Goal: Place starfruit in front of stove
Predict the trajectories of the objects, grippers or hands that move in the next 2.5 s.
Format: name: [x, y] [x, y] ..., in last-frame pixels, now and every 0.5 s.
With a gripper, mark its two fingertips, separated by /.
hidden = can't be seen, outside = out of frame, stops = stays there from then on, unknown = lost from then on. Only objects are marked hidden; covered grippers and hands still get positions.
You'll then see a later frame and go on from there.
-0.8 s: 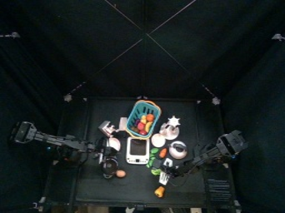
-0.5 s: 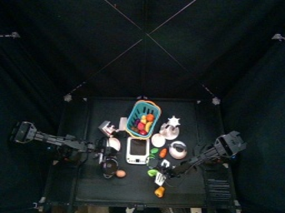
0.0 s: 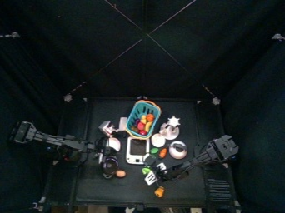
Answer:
robot's right gripper: [145, 178]/[151, 171] [143, 174]/[151, 171] [142, 174]/[151, 173] stops

